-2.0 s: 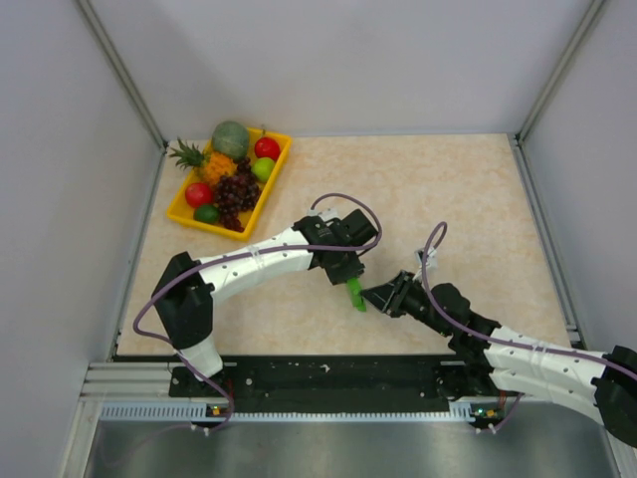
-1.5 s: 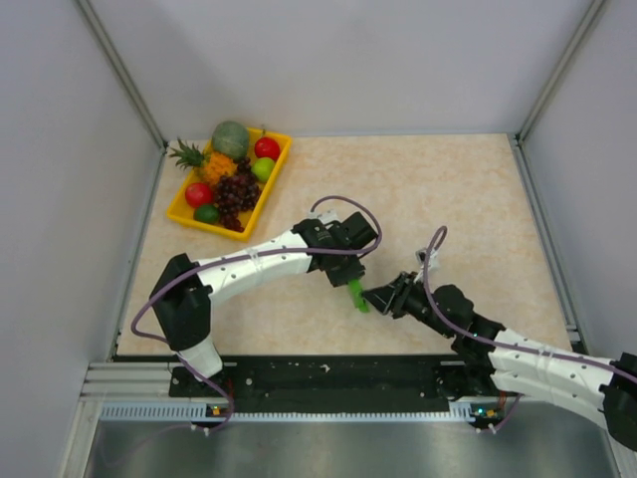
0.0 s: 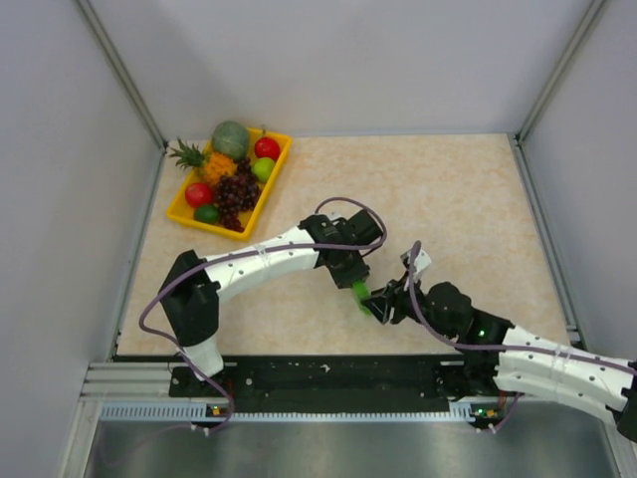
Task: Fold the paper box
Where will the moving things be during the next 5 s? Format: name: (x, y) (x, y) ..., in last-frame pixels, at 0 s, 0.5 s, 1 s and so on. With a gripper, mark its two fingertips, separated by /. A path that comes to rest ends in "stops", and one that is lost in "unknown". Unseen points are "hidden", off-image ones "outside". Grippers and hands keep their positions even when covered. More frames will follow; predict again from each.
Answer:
robot's left gripper: (353, 285)/(361, 281) (351, 286)/(358, 280) (341, 289)/(348, 283) (341, 284)/(348, 277) (345, 289)/(351, 283) (344, 289)/(351, 282) (345, 288)/(352, 282) (344, 288)/(352, 282) (343, 287)/(351, 281) (343, 285)/(350, 279) (340, 282)/(347, 276)
robot's right gripper: (361, 299)/(371, 293) (372, 303)/(376, 306) (373, 295)/(375, 299) (377, 288)/(381, 289) (369, 294)/(370, 298) (367, 297)/(368, 303) (366, 300)/(367, 304) (365, 298)/(366, 301) (363, 298)/(363, 298) (363, 295)/(363, 295) (358, 292)/(358, 292)

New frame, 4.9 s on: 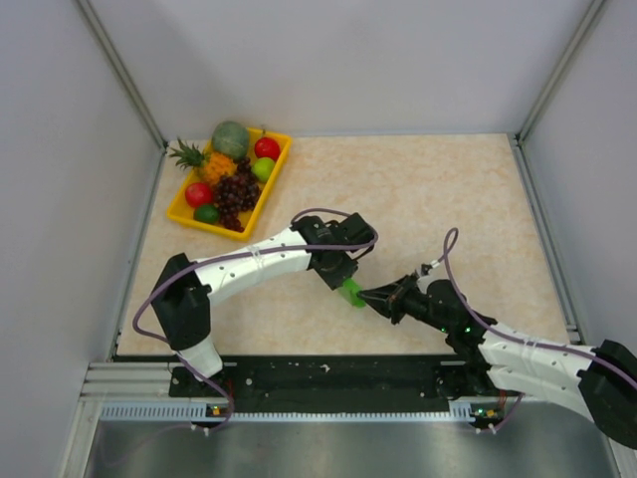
green paper box: (350, 291) (347, 284) (346, 282) (345, 280) (349, 282) (343, 278) (341, 278) (338, 281) (338, 280) (342, 277) (351, 287)
robot's left gripper: (340, 283)/(347, 277) (340, 276)/(347, 270) (337, 275)/(344, 269) (335, 272)/(341, 265) (337, 276)/(343, 269) (330, 279)/(335, 271) (322, 280)/(324, 272) (322, 283)/(324, 273) (324, 282)/(325, 273) (326, 280)/(327, 267) (295, 301)/(310, 279)
robot's right gripper: (358, 292)/(358, 292) (357, 288)/(357, 288) (355, 284)/(355, 284) (350, 281)/(350, 281) (353, 276)/(360, 291) (368, 291)/(386, 279) (367, 277)/(385, 266) (340, 297)/(352, 272) (337, 291)/(347, 267) (343, 281)/(345, 276) (350, 289)/(353, 283)

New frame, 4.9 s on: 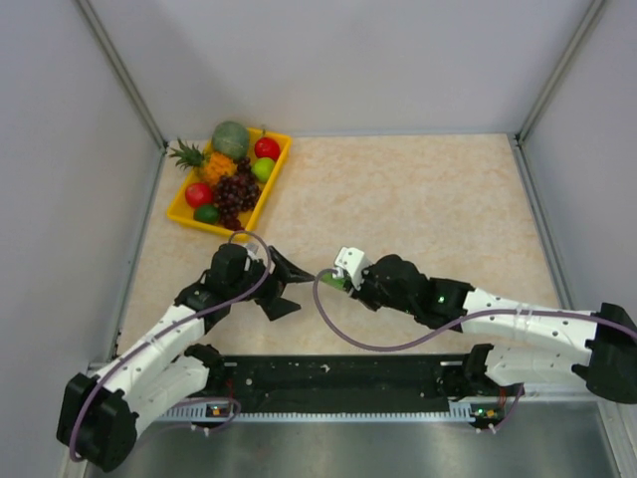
green paper box: (349, 285) (363, 299) (364, 301) (364, 303) (364, 304) (364, 305) (365, 306) (365, 307) (364, 308) stops
robot's left gripper: (300, 304)/(313, 277) (291, 268)/(304, 274) (328, 279)/(334, 288) (334, 277)/(338, 282) (340, 272)/(343, 276) (344, 277)/(348, 281) (349, 279)/(349, 279) (347, 278)/(347, 278) (346, 279)/(346, 279) (345, 281)/(345, 281) (341, 284)/(341, 284)
robot's right gripper: (349, 288)/(352, 282) (360, 303)/(363, 297) (359, 306)/(365, 297) (360, 305)/(364, 300) (360, 305)/(364, 300) (361, 306)/(365, 300) (361, 306)/(365, 301) (359, 305)/(363, 300) stops

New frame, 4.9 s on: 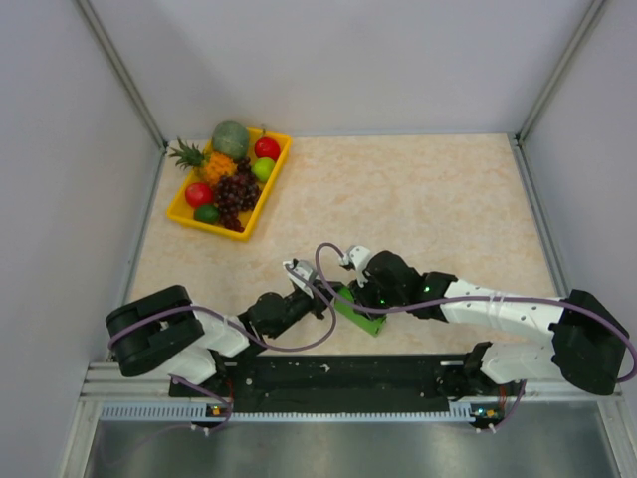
robot's right gripper: (355, 308)/(360, 303) (357, 307)/(361, 302) (357, 305)/(362, 298) (360, 298)/(385, 284) (399, 305)/(407, 305) (391, 309)/(396, 308) (391, 309)/(392, 309) (391, 310)/(391, 310) (390, 299)/(390, 299) (391, 308)/(396, 308) (393, 310)/(397, 310)

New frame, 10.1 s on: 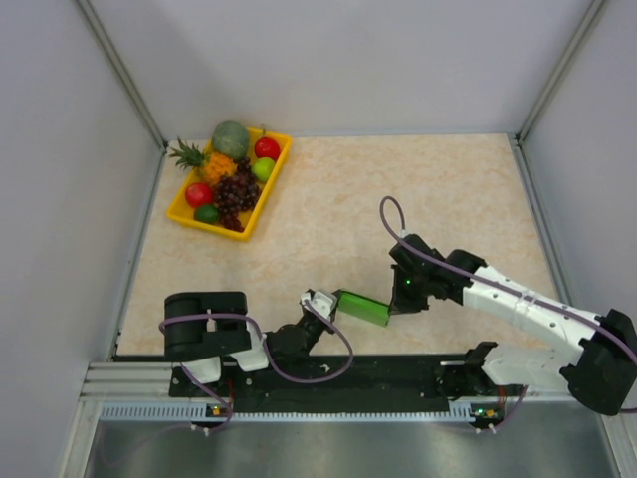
robot's right gripper: (389, 311)/(389, 311) (390, 305)/(390, 305) (390, 302)/(390, 302) (391, 306)/(391, 306) (395, 312)/(395, 312) (402, 319)/(404, 319) (376, 283)/(398, 287) (376, 298)/(395, 305) (379, 294)/(397, 318) (373, 304)/(380, 330) (374, 303)/(377, 319)

